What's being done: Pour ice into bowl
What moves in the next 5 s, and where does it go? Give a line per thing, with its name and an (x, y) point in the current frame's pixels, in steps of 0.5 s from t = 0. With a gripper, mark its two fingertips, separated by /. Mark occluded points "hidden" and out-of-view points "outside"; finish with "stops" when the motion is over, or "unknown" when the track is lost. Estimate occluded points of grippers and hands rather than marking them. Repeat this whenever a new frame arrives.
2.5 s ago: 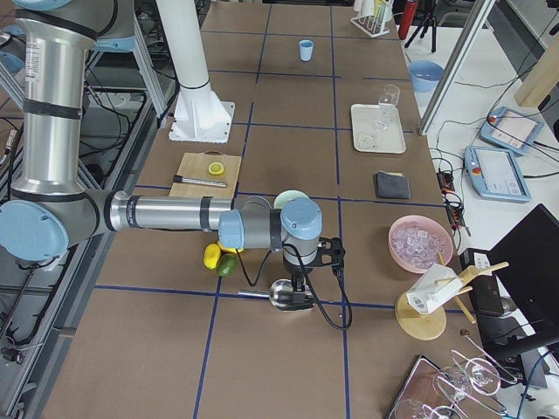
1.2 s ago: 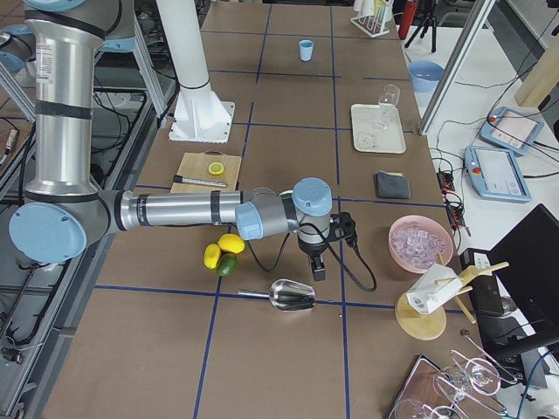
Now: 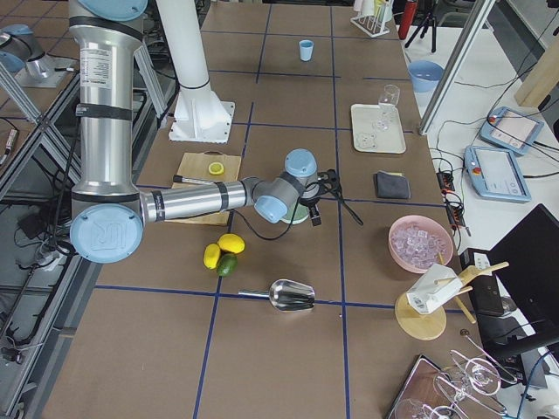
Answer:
pale green bowl: (292, 207) (292, 207) (298, 198) (310, 170) (310, 139) (310, 107) (307, 102) stops
robot's right gripper: (307, 201)/(314, 223) (299, 212)/(304, 227) (302, 215)/(303, 216) (315, 180)/(315, 181) (319, 138)/(319, 139) (312, 116)/(312, 116) (303, 112)/(303, 113) (307, 105)/(306, 116) (332, 102)/(332, 117) (358, 136)/(366, 154) (366, 196)/(381, 218)

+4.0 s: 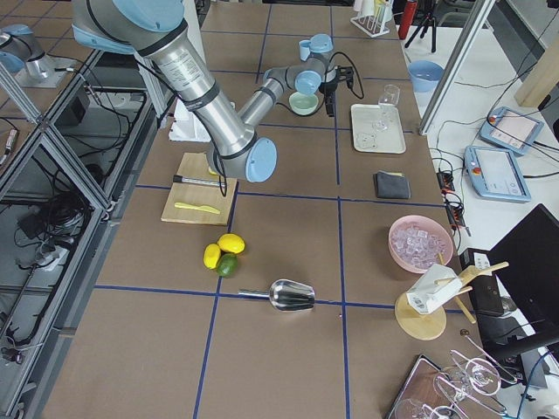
robot's left gripper: outside outside outside outside/(317, 4) (314, 20)/(309, 26) (305, 25)/(302, 33) (299, 32)/(296, 41) (300, 42)/(297, 51) (302, 44)/(299, 53) (309, 46)/(307, 56) (312, 44)/(311, 54)
robot's right gripper: (331, 101)/(331, 117) (357, 134)/(365, 152) (366, 194)/(381, 216) (359, 216)/(374, 239) (356, 224)/(371, 249) (356, 228)/(369, 254) stops

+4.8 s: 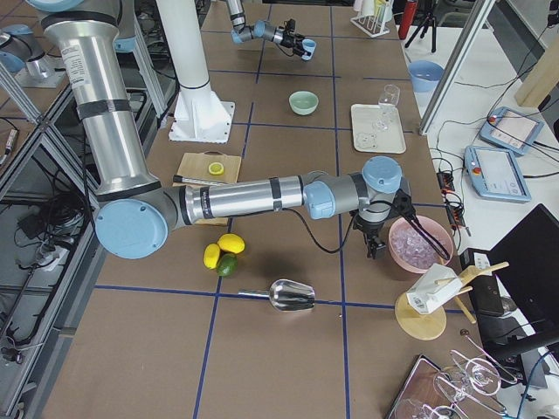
light blue cup: (307, 49) (308, 48) (309, 48) (310, 47) (311, 48) (312, 49) (311, 57) (308, 66) (301, 73) (303, 75) (306, 76)
robot's left gripper: (311, 45)/(310, 55) (313, 46)/(312, 56) (314, 48)/(313, 57) (314, 48)/(313, 54) (316, 46)/(313, 54) (318, 51)/(314, 60) (323, 54)/(319, 65) (315, 62)/(311, 76) (309, 67)/(306, 79) (309, 71)/(305, 82) (314, 70)/(311, 80)
robot's right gripper: (357, 230)/(370, 255) (357, 230)/(370, 255) (357, 230)/(370, 255) (357, 230)/(370, 255) (355, 238)/(365, 265) (333, 269)/(337, 299) (317, 282)/(320, 314) stops

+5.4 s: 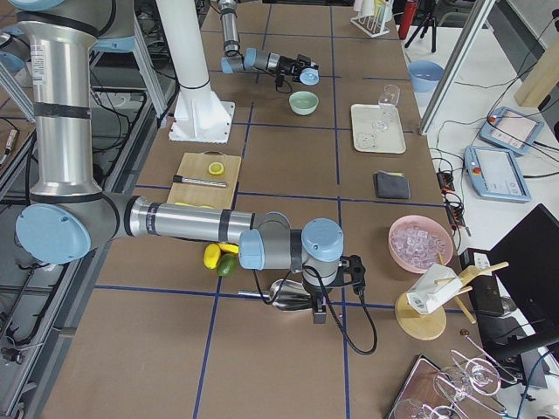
light blue cup: (309, 76) (306, 80) (304, 84) (302, 83) (302, 76) (302, 68) (301, 61) (300, 55) (300, 52) stops
robot's left gripper: (318, 69)/(315, 79) (313, 78)/(310, 87) (311, 81)/(308, 88) (311, 81)/(308, 88) (312, 77)/(308, 85) (312, 61)/(309, 74) (310, 55)/(306, 69) (308, 54)/(303, 62) (308, 54)/(303, 60) (308, 54)/(303, 61) (306, 51)/(303, 56)

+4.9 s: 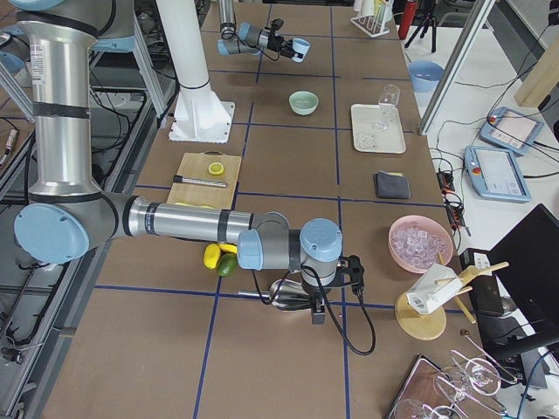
light blue cup: (300, 50) (302, 42) (304, 34) (305, 32) (306, 36) (307, 39) (307, 42) (306, 44) stops
robot's left gripper: (306, 51)/(303, 57) (304, 43)/(301, 47) (308, 34)/(306, 39) (311, 31)/(310, 38) (312, 37)/(310, 44) (312, 40)/(310, 47) (311, 43)/(310, 50) (311, 44)/(310, 51) (310, 44)/(309, 53) (310, 42)/(309, 52) (314, 35)/(313, 43)

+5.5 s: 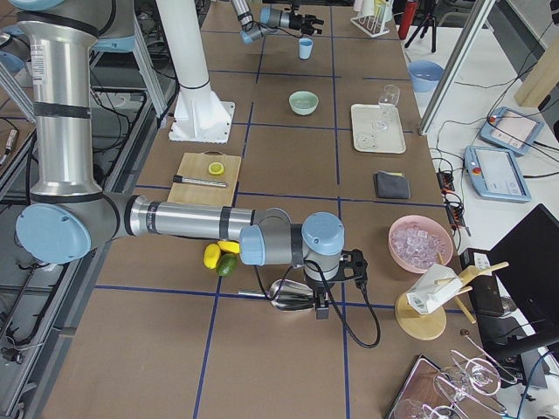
pale green bowl: (303, 103) (303, 103) (303, 103) (303, 103) (303, 103) (303, 103) (303, 103) (303, 102) (306, 96) (308, 101) (310, 144)
robot's left gripper: (324, 23)/(322, 32) (339, 12)/(335, 24) outside outside outside stops
robot's right gripper: (317, 280)/(321, 312) (325, 259)/(332, 289) (332, 220)/(341, 248) (332, 156)/(341, 178) (306, 108)/(311, 127) (302, 100)/(304, 115) (303, 108)/(305, 121) (303, 112)/(304, 116) (303, 104)/(303, 105) (310, 106)/(310, 107) (319, 146)/(320, 147)

